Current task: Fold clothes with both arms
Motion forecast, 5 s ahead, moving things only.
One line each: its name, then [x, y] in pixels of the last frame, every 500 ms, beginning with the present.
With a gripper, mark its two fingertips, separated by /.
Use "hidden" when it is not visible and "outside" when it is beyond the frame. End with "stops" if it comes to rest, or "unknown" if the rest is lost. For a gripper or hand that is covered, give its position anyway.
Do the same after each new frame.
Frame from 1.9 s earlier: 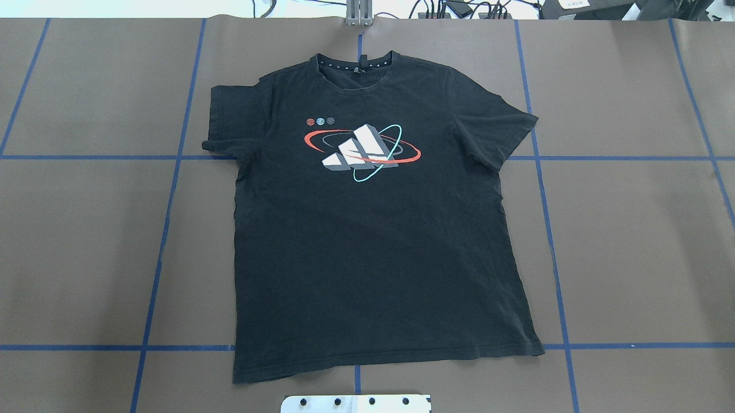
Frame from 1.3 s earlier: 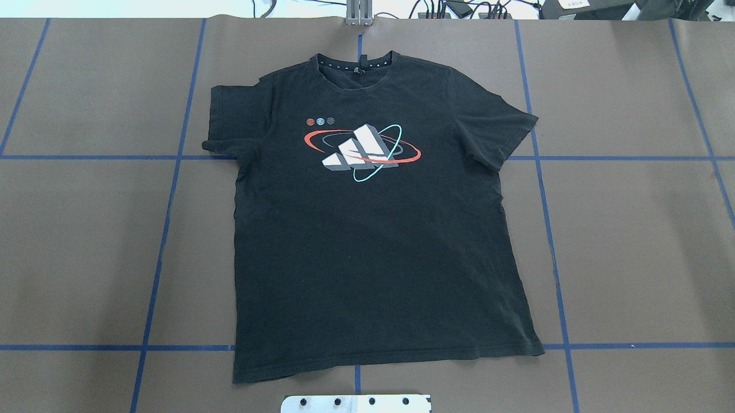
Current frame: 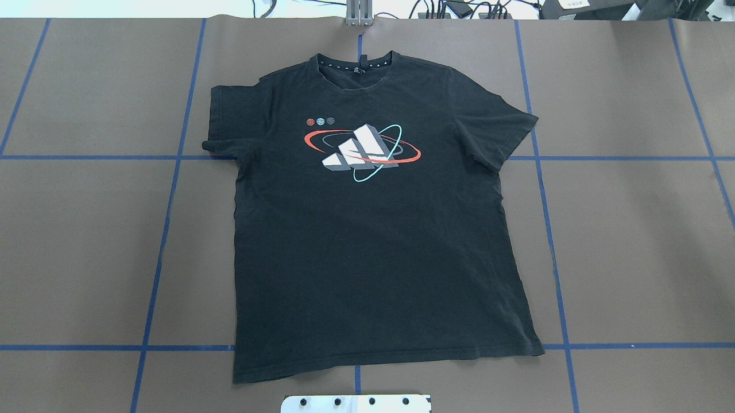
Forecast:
robot's left gripper: outside outside outside outside/[1, 44] outside/[6, 47] stops
robot's right gripper: outside [683, 84]/[726, 73] [583, 81]/[624, 76] [544, 98]/[580, 94] [531, 111]/[562, 108] [524, 114]/[551, 111] [521, 118]/[546, 115] [523, 119]/[536, 117] [528, 115]/[529, 115] [523, 98]/[523, 98] [483, 78]/[484, 78]

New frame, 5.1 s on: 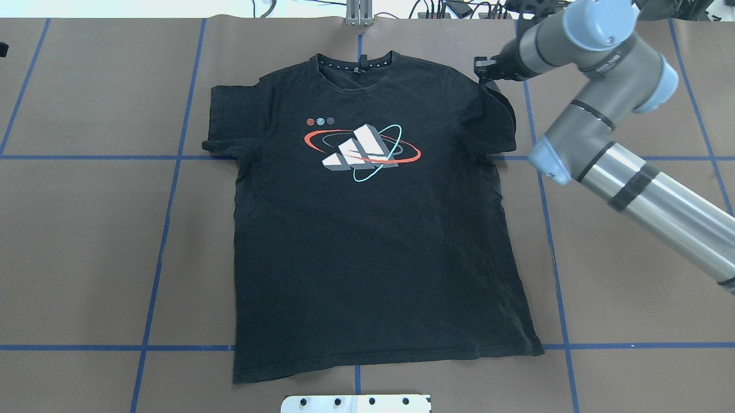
robot's left gripper: outside/[6, 49] outside/[6, 49] outside/[5, 50] outside/[7, 48] [17, 18]/[53, 37] [108, 35]/[147, 40] [162, 58]/[199, 58] [184, 77]/[220, 78] [205, 90]/[226, 91] stops
robot's right gripper: [472, 77]/[473, 77] [423, 89]/[424, 89] [405, 106]/[406, 106] [397, 108]/[413, 109] [434, 90]/[475, 91] [509, 86]/[551, 82] [527, 90]/[569, 85] stops

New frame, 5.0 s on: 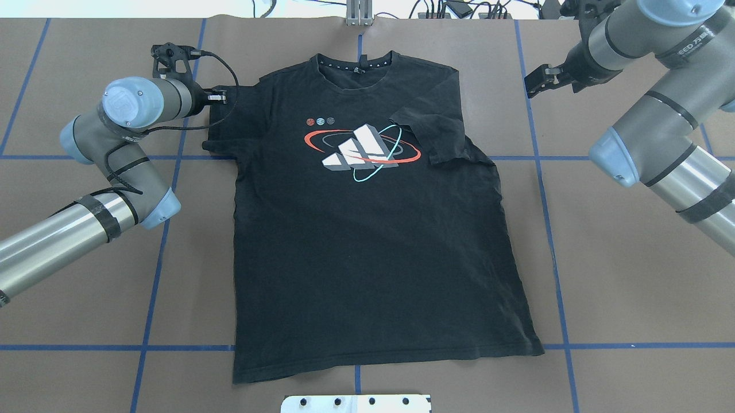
robot's left gripper: [207, 94]/[223, 95] [210, 95]/[221, 95] [211, 95]/[220, 95] [213, 96]/[218, 96] [218, 92]/[219, 92] [233, 76]/[233, 76] [253, 78]/[254, 78] [284, 94]/[285, 94] [305, 96]/[305, 96] [314, 103]/[316, 102] [301, 109]/[324, 104]

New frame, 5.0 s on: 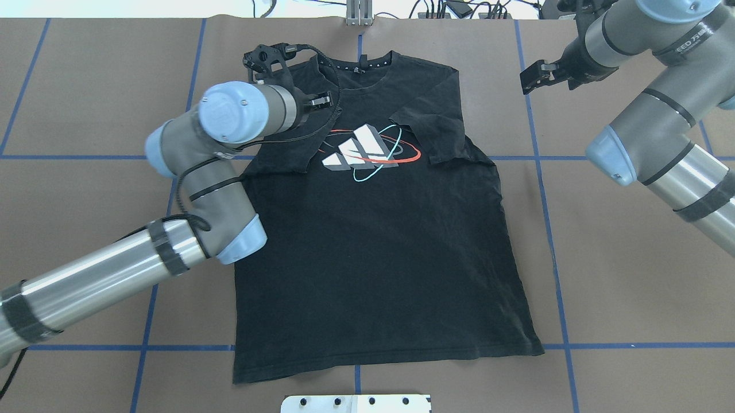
robot's left gripper: [304, 109]/[325, 104] [248, 129]/[295, 132] [242, 201]/[290, 203] [243, 284]/[290, 285] [231, 354]/[278, 354] [229, 383]/[274, 383] [239, 383]/[269, 383] [238, 372]/[264, 372] [234, 367]/[260, 367] stops
robot's right gripper: [525, 90]/[567, 86] [502, 108]/[545, 109] [499, 193]/[544, 195] [496, 277]/[543, 278] [488, 307]/[535, 308] stops

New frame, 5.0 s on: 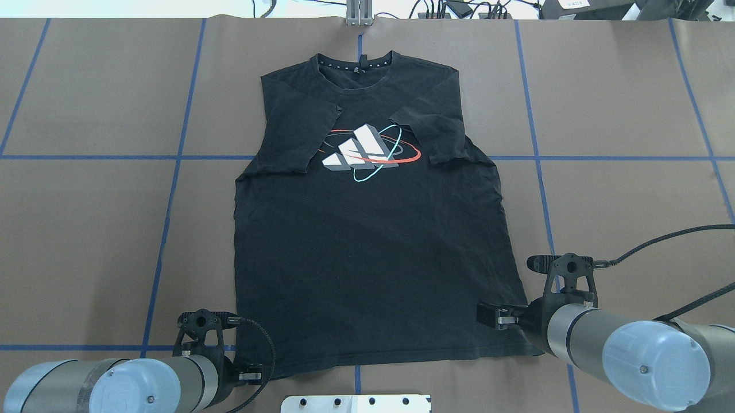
robot's left gripper: [234, 370]/[257, 370] [245, 370]/[248, 370] [251, 370]/[253, 370] [252, 368]/[254, 369] [252, 368]/[254, 368] [252, 367]/[254, 368] [253, 366]/[255, 366] [253, 363]/[254, 363] [252, 363]/[254, 363] [251, 354]/[253, 354] [237, 334]/[239, 334]
robot's right gripper: [483, 306]/[530, 307] [484, 306]/[531, 307] [487, 307]/[533, 307] [505, 309]/[549, 309] [516, 326]/[559, 326] [513, 344]/[547, 345] [514, 349]/[545, 349] [518, 350]/[546, 351] [531, 350]/[533, 350] [527, 337]/[527, 337] [515, 311]/[515, 311]

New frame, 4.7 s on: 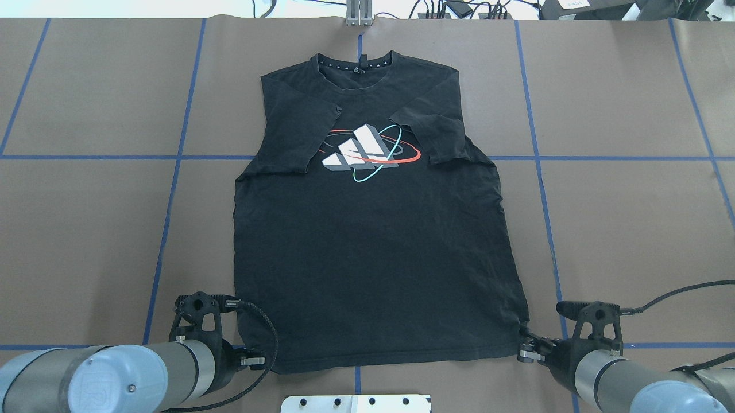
black printed T-shirt: [372, 224] [365, 225] [359, 226] [357, 231] [356, 225] [356, 191] [354, 169] [355, 157] stops
robot's left gripper: [248, 347]/[250, 347] [230, 330]/[232, 330] [220, 343]/[222, 344] [222, 366]/[224, 367] [235, 277]/[237, 277] [211, 190]/[213, 191] [209, 133]/[210, 134] [214, 91]/[216, 91] [230, 79]/[231, 80] [239, 81]/[240, 82] [240, 86]/[242, 87]
robot's right gripper: [526, 329]/[526, 329] [510, 309]/[510, 309] [493, 350]/[493, 350] [492, 359]/[492, 359] [480, 275]/[481, 275] [492, 187]/[492, 187] [498, 130]/[498, 130] [502, 94]/[502, 95] [501, 88]/[501, 88] [505, 95]/[505, 95] [497, 96]/[497, 96]

